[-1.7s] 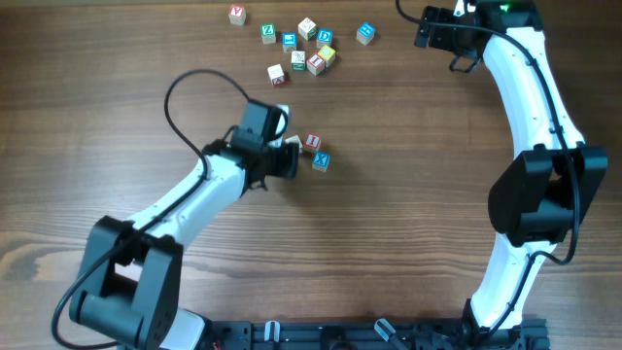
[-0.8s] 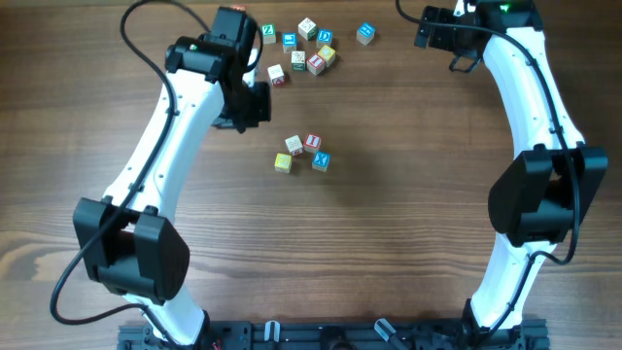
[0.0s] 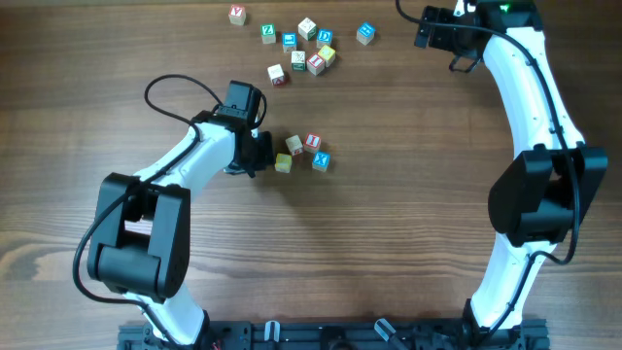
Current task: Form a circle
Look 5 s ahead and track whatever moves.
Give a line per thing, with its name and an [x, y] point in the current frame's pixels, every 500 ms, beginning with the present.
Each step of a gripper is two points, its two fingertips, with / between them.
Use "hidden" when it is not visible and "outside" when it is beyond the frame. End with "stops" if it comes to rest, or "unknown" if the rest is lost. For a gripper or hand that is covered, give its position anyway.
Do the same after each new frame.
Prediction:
robot's left gripper: [262, 162]/[262, 162] [265, 162]/[266, 162] [265, 162]/[266, 162] [265, 163]/[265, 163] [271, 166]/[272, 166] [276, 168]/[276, 168] [257, 135]/[272, 131] [208, 128]/[251, 114] stops
robot's right gripper: [423, 33]/[469, 43] [423, 33]/[469, 43] [423, 33]/[469, 43] [423, 33]/[469, 43] [423, 33]/[469, 43] [423, 33]/[469, 43] [423, 33]/[469, 43] [423, 33]/[469, 43] [423, 33]/[469, 43] [423, 33]/[469, 43] [414, 54]/[438, 61]

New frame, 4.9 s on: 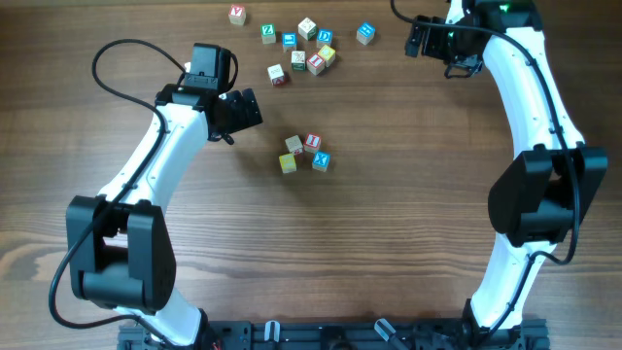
robot's left gripper: [208, 128]/[251, 114] [208, 128]/[251, 114] [207, 128]/[251, 114] [207, 128]/[251, 114] [207, 128]/[251, 114] [207, 128]/[251, 114] [207, 128]/[251, 114] [207, 128]/[251, 114] [207, 128]/[251, 114] [210, 109]/[253, 94] outside
robot's right gripper: [408, 46]/[450, 57] [407, 103]/[407, 103] [347, 165]/[347, 165] [330, 178]/[330, 178] [323, 176]/[323, 176] [329, 182]/[329, 182] [326, 141]/[331, 142] [406, 97]/[448, 116] [412, 96]/[454, 115] stops

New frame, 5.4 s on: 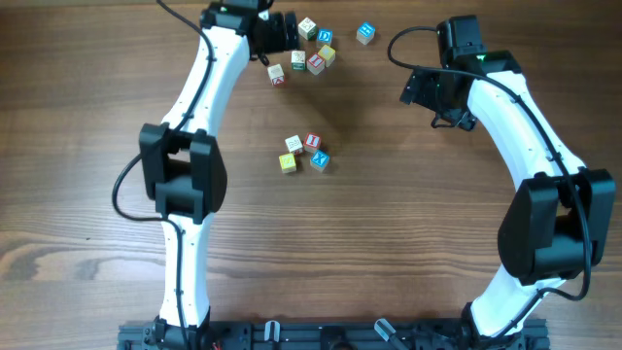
white block with red side: [276, 75] [276, 75] [276, 75] [276, 75] [276, 75] [275, 76] [273, 77] [272, 79] [262, 77] [251, 79] [280, 155]
robot's left gripper: [251, 46]/[293, 38] [258, 68]/[282, 62] [265, 73]/[282, 68] [264, 78]/[286, 72] [265, 77]/[286, 72] [268, 73]/[284, 69] [269, 69]/[281, 66] [266, 77]/[281, 73] [268, 77]/[278, 75] [244, 76]/[256, 73] [272, 130]/[285, 131]

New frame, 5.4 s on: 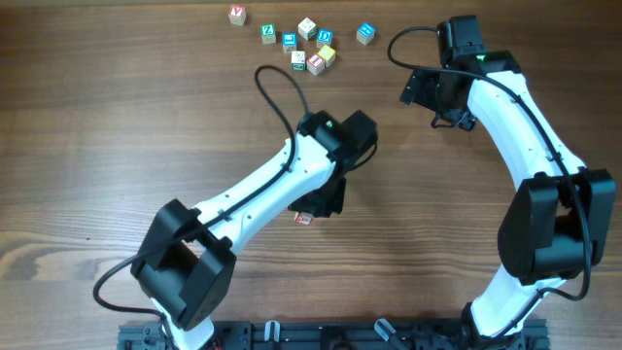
white block with red side: [304, 216] [295, 205] hidden hidden hidden hidden hidden hidden hidden hidden hidden
robot's left gripper: [302, 208]/[314, 211] [296, 199]/[308, 198] [306, 188]/[317, 186] [297, 182]/[316, 179] [299, 188]/[313, 185] [295, 183]/[316, 179] [298, 180]/[315, 176] stops

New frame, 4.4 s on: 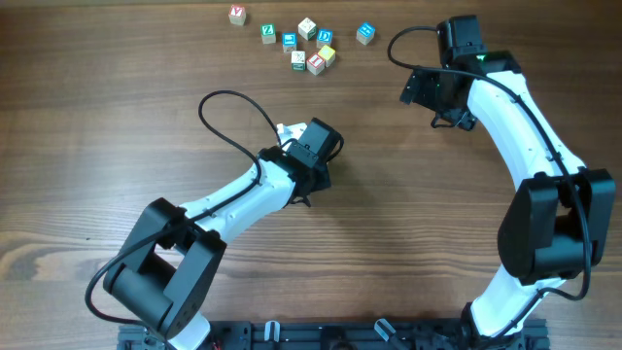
robot's left gripper: [301, 177]/[313, 174] [297, 177]/[314, 173] [299, 176]/[313, 173] [299, 176]/[312, 173] [296, 177]/[316, 173] [263, 124]/[263, 124] [254, 120]/[254, 120] [214, 126]/[217, 124] [164, 141]/[203, 116] stops

